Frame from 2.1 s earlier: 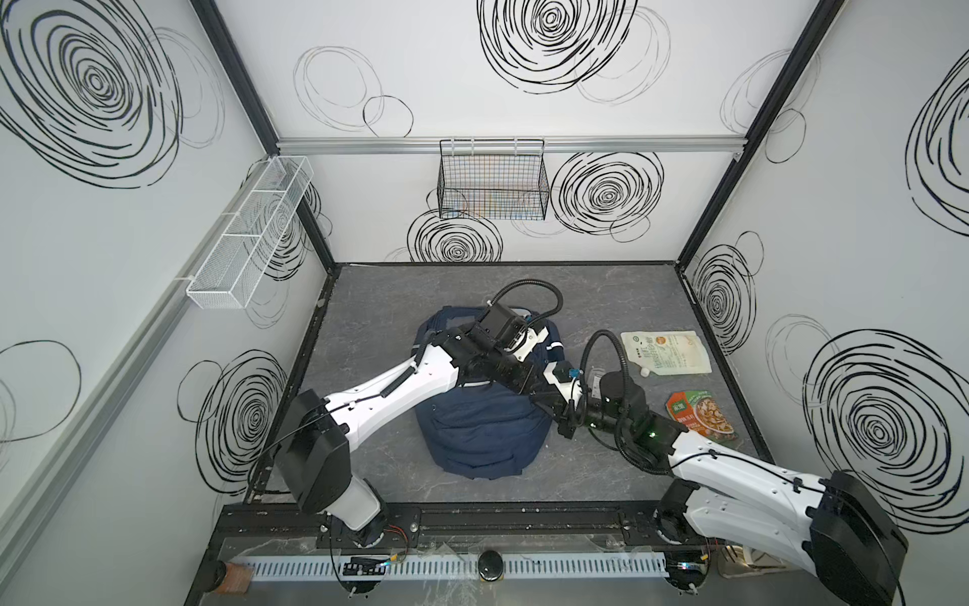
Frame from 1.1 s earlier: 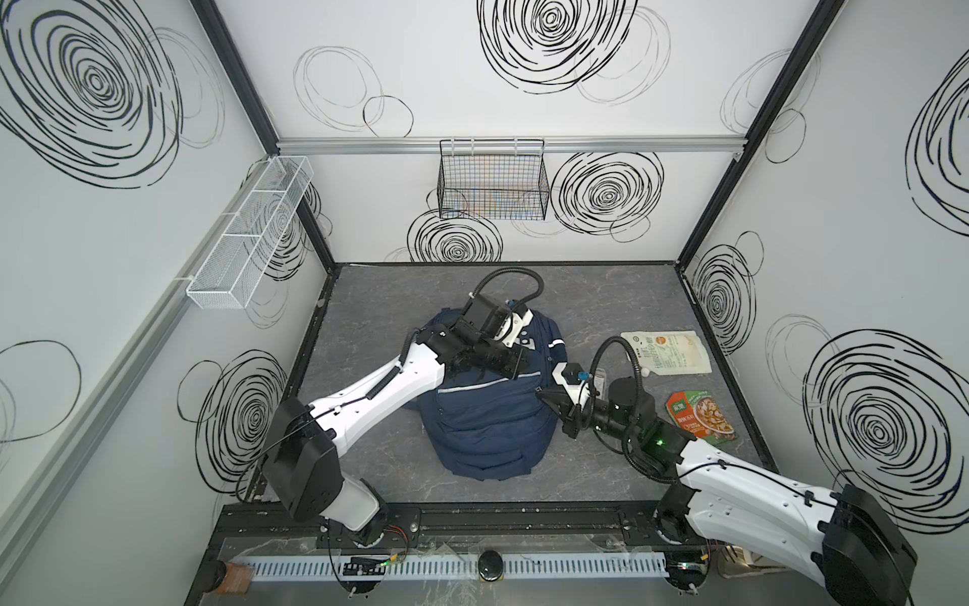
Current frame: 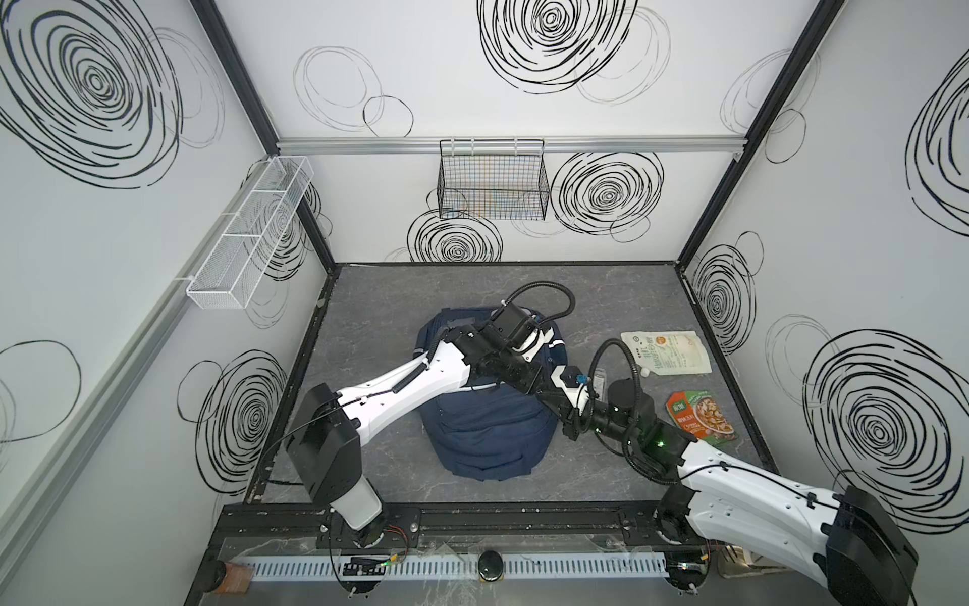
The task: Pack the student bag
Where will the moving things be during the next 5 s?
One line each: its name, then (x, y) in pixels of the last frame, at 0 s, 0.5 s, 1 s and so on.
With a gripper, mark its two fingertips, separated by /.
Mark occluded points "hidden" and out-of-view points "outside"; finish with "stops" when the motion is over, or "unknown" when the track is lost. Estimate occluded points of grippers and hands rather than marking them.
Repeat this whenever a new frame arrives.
left gripper: (547, 391)/(541, 397) (548, 391)/(542, 398) (538, 373)/(531, 384) (512, 363)/(501, 380) (501, 407)/(489, 420) (502, 400)/(490, 415) (501, 399)/(491, 415) (503, 401)/(494, 416) (498, 402)/(491, 416) (493, 391)/(489, 407) (494, 378)/(490, 393)
right gripper: (536, 391)/(535, 397) (538, 390)/(536, 396) (537, 388)/(536, 394) (537, 388)/(535, 394) (539, 387)/(538, 393) (538, 385)/(536, 391) (534, 382)/(532, 388) (532, 386)/(530, 392) (520, 390)/(519, 396) (514, 381)/(513, 387) (514, 365)/(512, 371)

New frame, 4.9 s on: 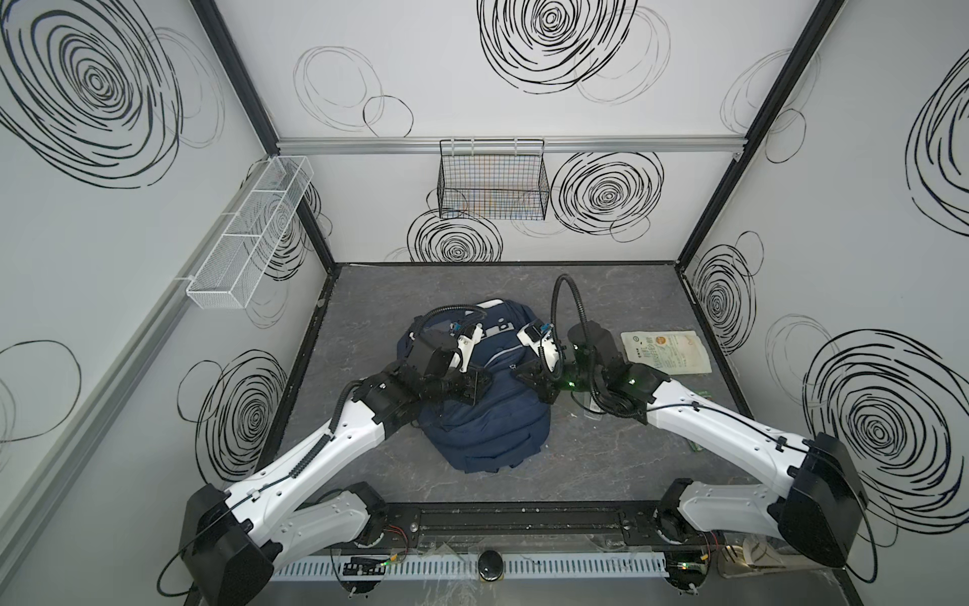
navy blue backpack: (477, 383) (466, 373) (462, 373) (453, 383) (460, 388) (462, 388) (462, 388) (463, 388) (467, 389) (468, 388) (459, 388)
left gripper: (492, 382)/(488, 397) (501, 364)/(498, 376) (501, 365)/(498, 376) (513, 332)/(510, 344) (516, 351)/(510, 365) (519, 356)/(513, 368) (521, 365)/(515, 376) (521, 361)/(515, 373) (515, 348)/(511, 362) (508, 332)/(506, 346) (486, 325)/(484, 339)
right gripper: (513, 370)/(512, 376) (515, 344)/(513, 350) (507, 361)/(506, 367) (506, 380)/(504, 386) (510, 374)/(509, 380) (513, 376)/(512, 382) (513, 376)/(512, 382) (516, 374)/(515, 380) (510, 373)/(509, 379) (494, 383)/(493, 390) (482, 400)/(481, 406)

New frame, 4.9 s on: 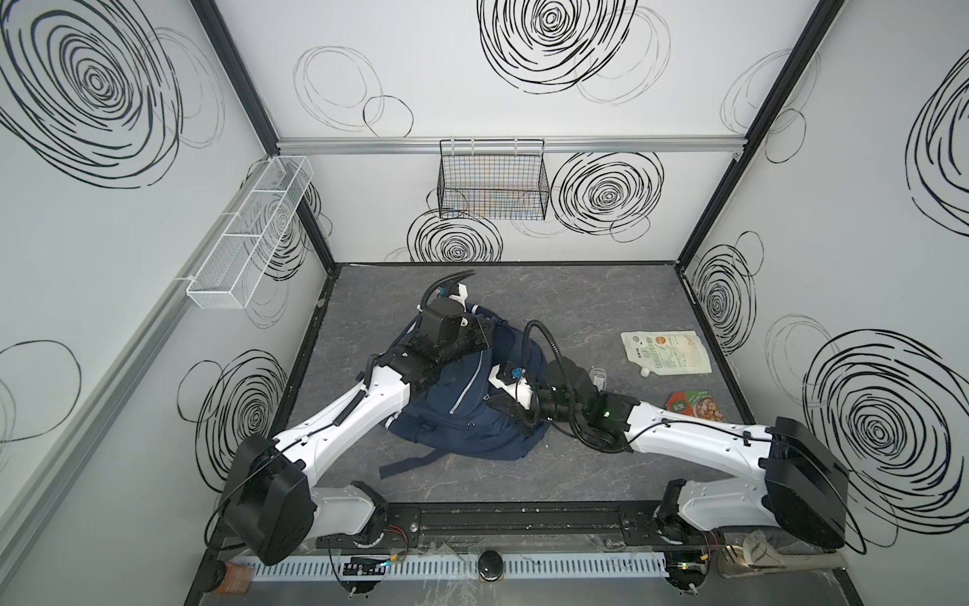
navy blue backpack: (463, 388) (453, 386) (447, 384) (435, 387) (428, 382) (438, 388) stops
left gripper: (491, 326)/(489, 339) (476, 322)/(475, 336) (466, 318)/(465, 332) (465, 315)/(465, 328) (468, 312)/(468, 326) (480, 326)/(478, 339) (494, 368)/(486, 380) (492, 383)/(483, 391) (481, 389)/(471, 394) (475, 388)/(467, 396) (471, 382)/(462, 396)
right gripper: (484, 397)/(483, 403) (483, 400)/(482, 406) (488, 395)/(487, 401) (485, 390)/(484, 396) (474, 389)/(472, 395) (484, 403)/(483, 409) (486, 403)/(484, 409) (541, 379)/(551, 412) (589, 365)/(587, 392) (590, 381)/(591, 403) (585, 378)/(587, 396)

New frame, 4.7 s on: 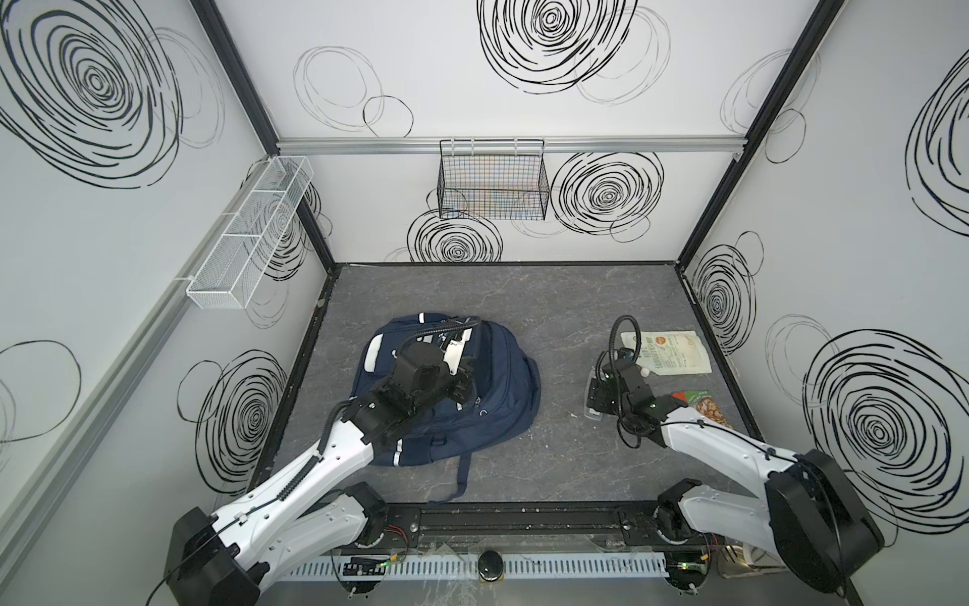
clear plastic pencil case: (595, 394) (589, 377) (583, 361) (498, 339) (488, 360) (482, 368) (478, 377) hidden hidden hidden hidden
left gripper: (472, 388)/(465, 397) (470, 379)/(461, 395) (467, 370)/(457, 393) (469, 365)/(456, 392) (468, 365)/(455, 394) (468, 365)/(454, 394) (468, 365)/(454, 394) (456, 348)/(444, 383) (443, 343)/(436, 381) (443, 347)/(434, 385) (467, 413)/(458, 429)
right gripper: (591, 388)/(592, 408) (582, 371)/(584, 388) (573, 355)/(575, 369) (489, 333)/(495, 348) (479, 351)/(486, 365) (475, 355)/(482, 367) (474, 351)/(486, 369) (482, 396)/(488, 407) (472, 414)/(477, 421) (472, 414)/(476, 421) (498, 403)/(499, 409)

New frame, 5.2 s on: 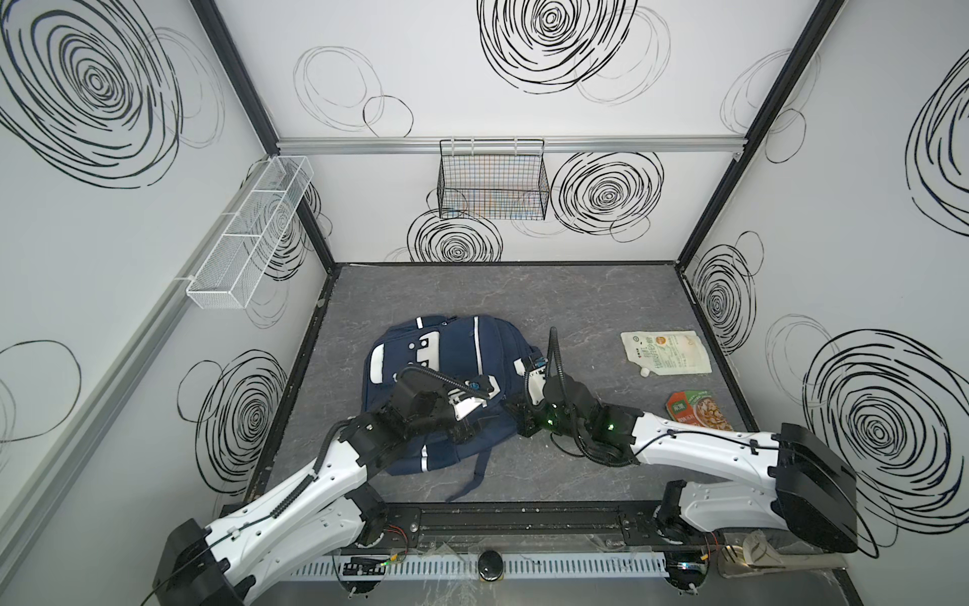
navy blue backpack: (447, 391) (444, 392) (441, 392) (439, 392) (439, 393) (439, 393) (439, 394) (442, 395) (452, 394) (463, 390) (470, 389)
left gripper: (475, 429)/(466, 439) (469, 432)/(460, 442) (465, 433)/(456, 444) (460, 436)/(451, 447) (459, 436)/(451, 446) (458, 435)/(450, 446) (457, 435)/(450, 445) (455, 436)/(448, 446) (455, 432)/(447, 442) (458, 425)/(449, 436) (465, 421)/(456, 433)
right gripper: (504, 400)/(504, 406) (500, 403)/(500, 409) (497, 405)/(497, 411) (498, 401)/(498, 408) (497, 401)/(497, 407) (495, 400)/(495, 407) (494, 400)/(494, 406) (500, 393)/(500, 399) (509, 381)/(509, 388) stops

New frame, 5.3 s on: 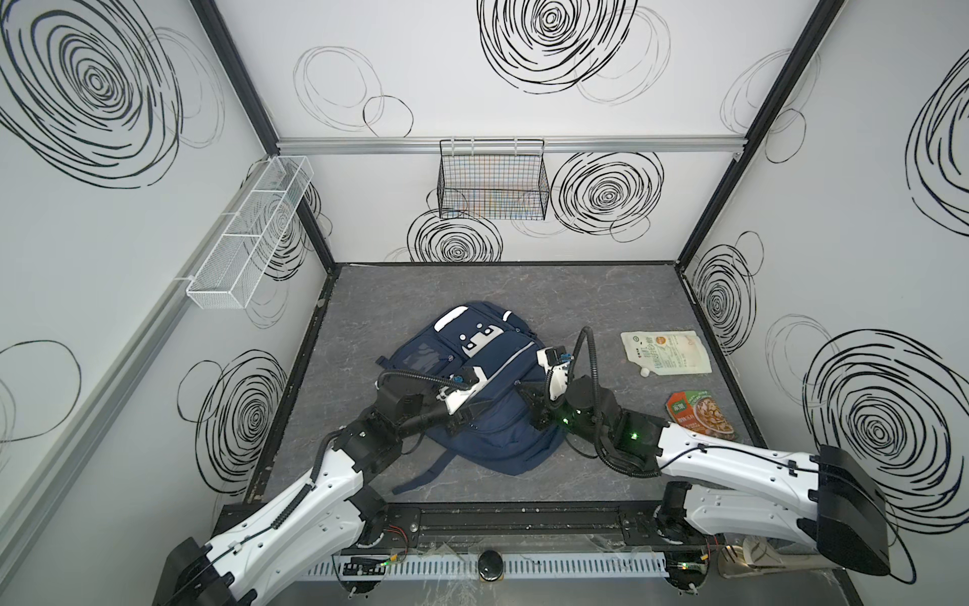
navy blue backpack: (474, 388) (472, 390) (470, 392) (468, 394) (464, 397) (459, 400) stops
right gripper: (515, 385)/(515, 391) (513, 384)/(513, 390) (512, 383)/(512, 389) (511, 384)/(511, 390) (507, 387)/(507, 393) (498, 394)/(498, 400) (519, 377)/(519, 383) (497, 398)/(497, 405) (503, 392)/(503, 398) stops

